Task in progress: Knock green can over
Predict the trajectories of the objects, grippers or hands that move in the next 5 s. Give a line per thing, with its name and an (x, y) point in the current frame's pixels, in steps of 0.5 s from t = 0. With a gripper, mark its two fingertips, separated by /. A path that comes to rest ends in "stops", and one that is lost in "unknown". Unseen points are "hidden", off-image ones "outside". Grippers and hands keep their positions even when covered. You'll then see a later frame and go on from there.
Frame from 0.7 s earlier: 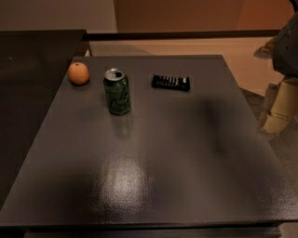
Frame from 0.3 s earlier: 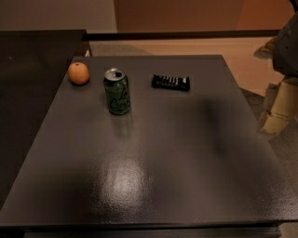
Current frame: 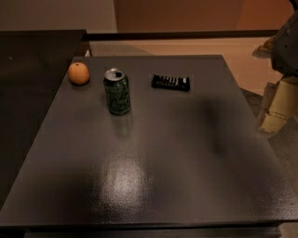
green soda can: (117, 92) (117, 92) (117, 92) (117, 92) (117, 92) (117, 92) (117, 92) (117, 92) (117, 92) (120, 90) (128, 86)
robot gripper: (262, 135)/(254, 54) (226, 126)/(232, 56) (195, 118)/(210, 56) (169, 110)/(189, 55) (150, 103)/(175, 53) (136, 102)/(162, 53) (123, 106)/(149, 56) (113, 108)/(137, 60) (107, 107)/(128, 66) (109, 95)/(120, 75) (117, 88)/(127, 69)

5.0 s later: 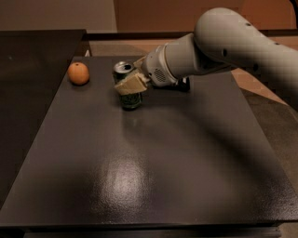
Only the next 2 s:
green soda can: (128, 86) (139, 75) (147, 77) (152, 86) (153, 97)
robot gripper: (117, 88)/(127, 69) (130, 79)/(139, 59) (140, 85)/(145, 63) (146, 97)/(147, 72) (150, 108)/(146, 82)

